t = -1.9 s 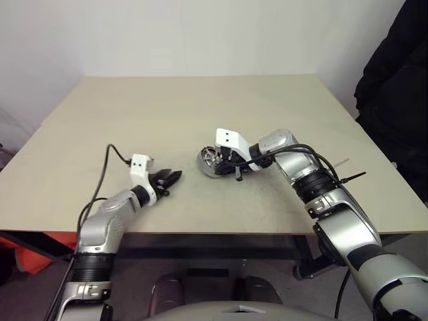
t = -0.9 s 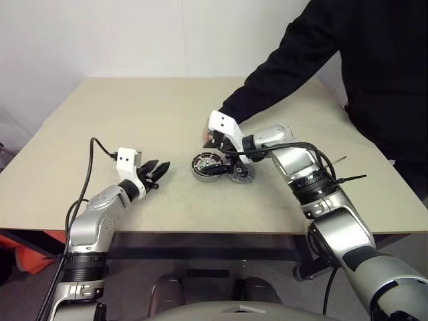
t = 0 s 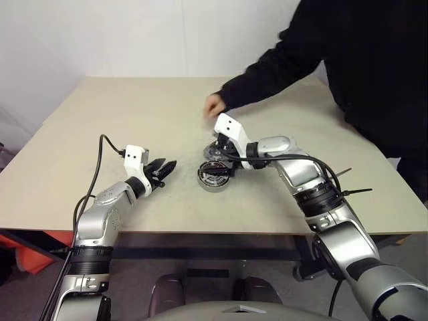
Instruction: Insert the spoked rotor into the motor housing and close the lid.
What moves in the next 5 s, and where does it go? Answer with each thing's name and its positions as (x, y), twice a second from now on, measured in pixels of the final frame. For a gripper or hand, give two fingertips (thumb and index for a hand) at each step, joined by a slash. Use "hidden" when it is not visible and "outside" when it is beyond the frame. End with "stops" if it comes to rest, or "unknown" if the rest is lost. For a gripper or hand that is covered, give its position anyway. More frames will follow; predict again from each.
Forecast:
round grey motor housing: (214, 177) (216, 177) (214, 177) (213, 177) (213, 177) (214, 173) (217, 166) (220, 158) (210, 162) (205, 167) (204, 170)
spoked metal rotor: (214, 173) (216, 173) (214, 173) (213, 173) (213, 173) (214, 170) (219, 161) (223, 153) (212, 156) (205, 162) (204, 167)
grey hinged lid: (218, 153) (220, 152) (218, 152) (217, 152) (217, 152) (217, 152) hidden hidden hidden hidden (237, 170)
left gripper: (166, 159)/(177, 161) (171, 159)/(182, 161) (180, 159)/(191, 163) (181, 159)/(192, 163) (180, 159)/(191, 163) (180, 159)/(190, 163) (180, 159)/(190, 163) (179, 159)/(190, 163) (178, 160)/(188, 164) (171, 162)/(182, 165) (172, 160)/(183, 164)
right gripper: (199, 171)/(208, 145) (241, 167)/(243, 140) (245, 173)/(236, 146) (243, 183)/(229, 161) (237, 183)/(223, 167) (230, 179)/(222, 169) (229, 173)/(224, 163) (228, 167)/(226, 157) (215, 172)/(215, 160) (208, 177)/(209, 163) (202, 175)/(207, 152)
human hand: (209, 116)/(205, 117) (416, 146)/(426, 153) outside outside outside outside outside outside outside outside outside

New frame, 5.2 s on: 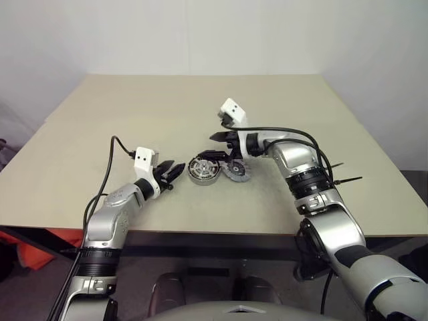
grey hinged lid: (236, 170) (236, 168) (235, 166) (235, 165) (237, 162) (236, 161) (232, 157) (217, 158) (205, 165) stops
left gripper: (175, 160)/(185, 163) (178, 161)/(188, 164) (179, 161)/(190, 165) (178, 162)/(189, 166) (178, 163)/(188, 167) (178, 162)/(189, 166) (178, 162)/(188, 167) (172, 160)/(183, 164) (166, 157)/(177, 160) (168, 155)/(179, 159) (170, 156)/(181, 160)
right gripper: (197, 155)/(209, 138) (216, 169)/(223, 165) (225, 175)/(229, 179) (225, 168)/(226, 173) (228, 160)/(228, 166) (228, 151)/(231, 164) (220, 141)/(227, 159) (203, 138)/(216, 152) (194, 139)/(211, 142) (196, 161)/(211, 145) (193, 169)/(207, 151)

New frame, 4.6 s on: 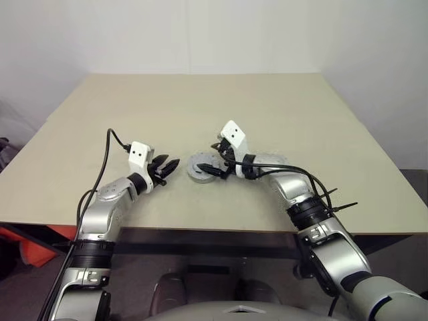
right gripper: (197, 165)/(211, 146) (193, 170)/(206, 151) (192, 170)/(204, 153) stops

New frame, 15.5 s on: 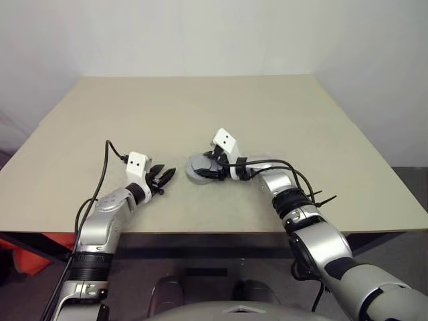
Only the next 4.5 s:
round grey motor housing: (201, 169) (202, 169) (202, 170) (204, 170) (205, 171) (206, 172) (205, 172) (204, 171) (203, 170) (199, 154)
grey hinged lid: (201, 165) (202, 165) (202, 166) (203, 166) (205, 167) (206, 168) (205, 168) (204, 167) (203, 165) (198, 149)
left gripper: (165, 165)/(176, 168) (173, 167)/(183, 168) (181, 169)/(189, 168) (187, 171)/(194, 168) (188, 171)/(195, 168) (187, 171)/(195, 168) (187, 171)/(194, 168) (185, 171)/(192, 168) (183, 171)/(190, 167) (171, 162)/(175, 156)
right gripper: (194, 171)/(203, 154) (194, 171)/(204, 155) (194, 171)/(204, 155) (195, 174)/(205, 156) (196, 162)/(209, 145) (215, 161)/(223, 157) (215, 166)/(222, 171) (202, 165)/(211, 173) (199, 162)/(208, 172) (196, 144)/(205, 155)

